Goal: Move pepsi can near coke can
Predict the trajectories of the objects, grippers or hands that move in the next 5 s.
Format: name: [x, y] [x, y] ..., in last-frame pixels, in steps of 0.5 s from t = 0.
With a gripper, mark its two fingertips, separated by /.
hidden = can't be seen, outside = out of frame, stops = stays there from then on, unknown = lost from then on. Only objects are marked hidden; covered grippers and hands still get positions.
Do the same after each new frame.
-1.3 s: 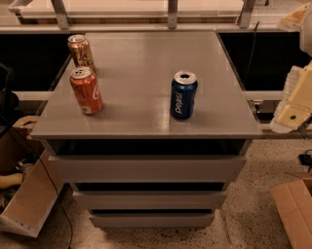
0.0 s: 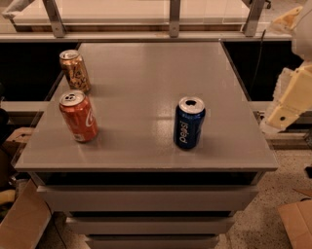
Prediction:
blue pepsi can: [189, 124] [189, 124] [189, 124] [189, 124] [189, 124] [189, 124] [190, 121] [191, 118] [188, 106] [180, 92] [159, 89]
robot gripper: [264, 128]/[268, 28] [233, 136]/[236, 48] [210, 144]/[214, 63] [198, 150]/[204, 76] [189, 154]/[197, 87] [181, 149]/[190, 95] [178, 140]/[189, 98] [179, 128]/[190, 98] [175, 114]/[187, 87] [166, 99]/[179, 72] [145, 97]/[157, 67]

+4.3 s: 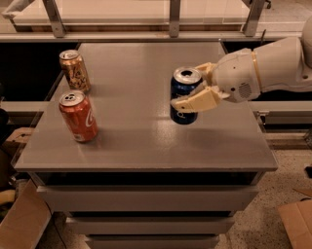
blue pepsi can: [185, 96] [167, 89] [143, 90] [142, 94] [135, 104] [130, 111] [129, 113] [123, 113] [117, 113] [114, 114] [113, 114]
robot gripper: [172, 103]/[184, 76] [153, 96]/[165, 67] [130, 99]/[141, 67] [129, 102]/[140, 71] [122, 112]/[133, 83] [118, 118]/[128, 91] [117, 120]/[127, 94] [112, 119]/[121, 93] [105, 120]/[114, 94] [103, 121]/[112, 94] [101, 121]/[111, 94]

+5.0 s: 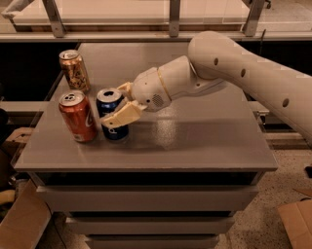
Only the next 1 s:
robot gripper: [101, 121]/[111, 94] [102, 130]/[110, 90] [111, 141]/[111, 85]

